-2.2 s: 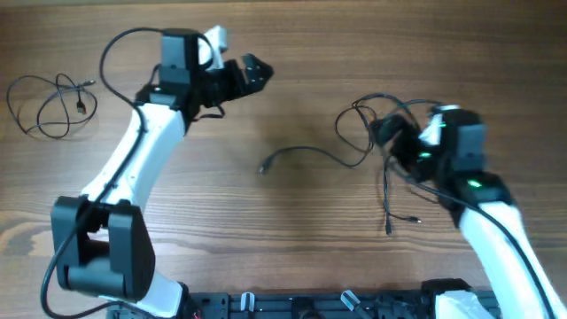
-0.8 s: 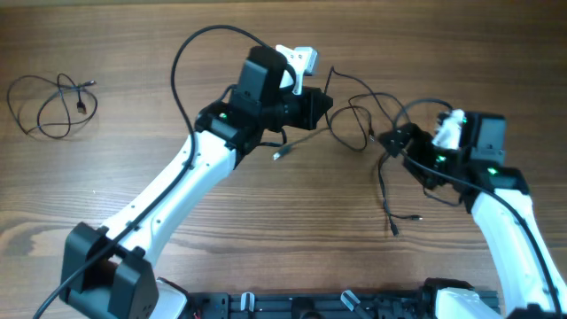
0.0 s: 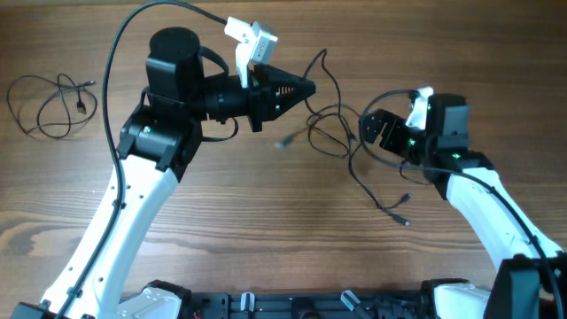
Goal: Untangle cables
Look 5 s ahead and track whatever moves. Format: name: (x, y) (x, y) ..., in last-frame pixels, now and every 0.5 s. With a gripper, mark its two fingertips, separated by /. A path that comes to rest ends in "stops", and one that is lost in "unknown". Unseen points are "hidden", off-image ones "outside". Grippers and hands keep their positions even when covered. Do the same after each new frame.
thicker black cable: (339, 128) (299, 111) (233, 122) (243, 141) (277, 156) (283, 170) (283, 168) (276, 161) (249, 141) (221, 122) (232, 120)
thin black cable: (361, 151) (382, 139) (414, 146) (425, 152) stops
robot's left gripper: (314, 87)/(314, 87) (268, 63)/(268, 63) (113, 68)/(113, 68) (202, 66)/(202, 66) (315, 131)/(315, 131) (283, 167)/(318, 170) (286, 180)/(324, 167) (298, 197)/(332, 199) (299, 190)/(299, 190) (186, 81)/(186, 81) (261, 113)/(292, 110)
robot's right gripper: (362, 122)/(392, 138) (371, 148)/(371, 148) (499, 147)/(499, 147) (448, 129)/(462, 147) (444, 141)/(469, 173) (421, 137)/(452, 163) (422, 137)/(453, 164) (423, 134)/(454, 161) (422, 135)/(453, 162) (425, 131)/(453, 162) (427, 128)/(452, 161)

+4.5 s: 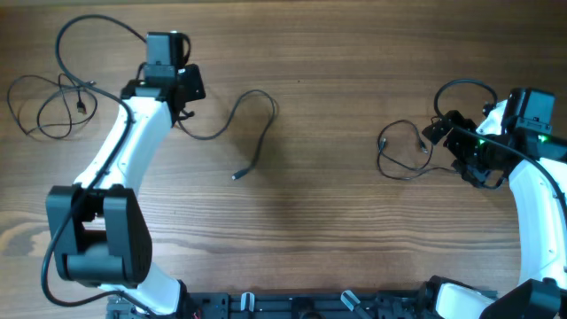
thicker black cable: (221, 122) (232, 120) (232, 118) (226, 115) (220, 112) (164, 84) (133, 69) (139, 78) (146, 81) (151, 81) (155, 81)
robot's left gripper: (186, 81)/(186, 81) (261, 113)/(292, 110) (275, 110)/(298, 105) (270, 110)/(287, 108) (269, 112)/(269, 112) (157, 54)/(158, 54) (157, 49)/(157, 49) (157, 68)/(157, 68) (162, 76)/(174, 70) (169, 42)/(209, 24) (302, 91)/(344, 93)
robot's right gripper: (425, 131)/(453, 162) (427, 128)/(452, 161) (436, 126)/(464, 158) (433, 128)/(461, 160) (433, 129)/(461, 161) (434, 128)/(460, 162) (435, 127)/(458, 163) stops

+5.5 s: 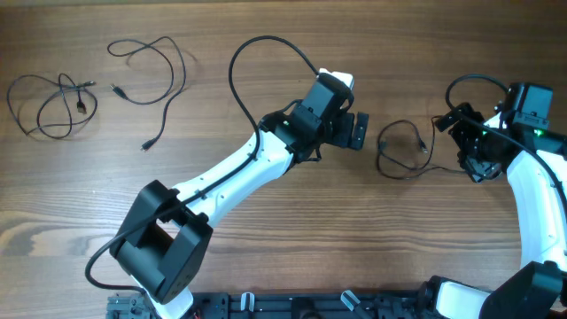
thin black cable: (423, 150) (424, 149) (425, 148) (406, 137) (359, 131) (151, 142) (49, 177) (45, 179) (48, 174) stops
robot's left gripper: (327, 115)/(367, 126) (391, 135)/(421, 165) (418, 161)/(442, 194) (408, 152)/(409, 153) (353, 132)/(353, 132) (156, 91)/(156, 91) (16, 171)/(16, 171) (29, 199)/(26, 185) (65, 135)/(75, 90) (140, 76)/(172, 44) (126, 89)/(170, 67)
robot's right gripper: (437, 121)/(460, 157) (472, 126)/(494, 165) (472, 130)/(497, 169) (469, 134)/(494, 174) (473, 128)/(498, 167) (477, 122)/(499, 163) (471, 120)/(493, 161) (445, 106)/(471, 142) (439, 105)/(466, 140) (445, 107)/(474, 143) (454, 118)/(498, 138)

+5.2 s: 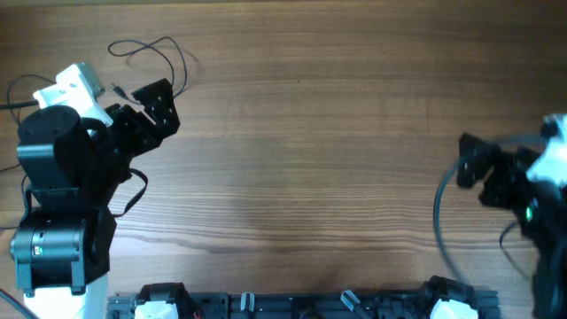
robot's left gripper: (125, 105)/(169, 83) (136, 113)/(178, 89) (144, 113)/(185, 89) (144, 113)/(185, 89) (144, 113)/(185, 89) (144, 113)/(185, 89) (144, 113)/(185, 89) (144, 113)/(185, 89) (144, 113)/(185, 89) (144, 116)/(185, 92) (129, 165)/(178, 153)
robot's right gripper: (463, 138)/(517, 150) (467, 165)/(528, 172) (458, 160)/(522, 160) (412, 167)/(466, 154) (403, 168)/(453, 155) (396, 169)/(444, 157) (400, 168)/(448, 159) stops

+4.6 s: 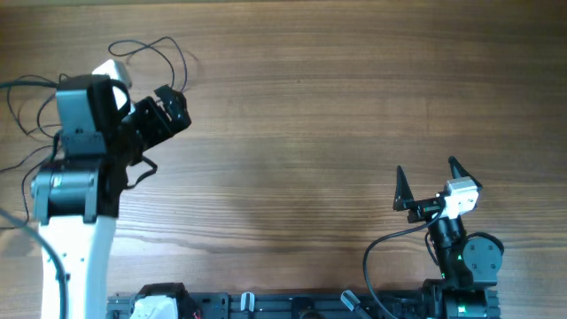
robot's left gripper: (141, 119)/(184, 98) (128, 184)/(178, 175) (139, 209)/(186, 204) (143, 173)/(189, 171) (163, 167)/(205, 167) (168, 166)/(214, 173) stops

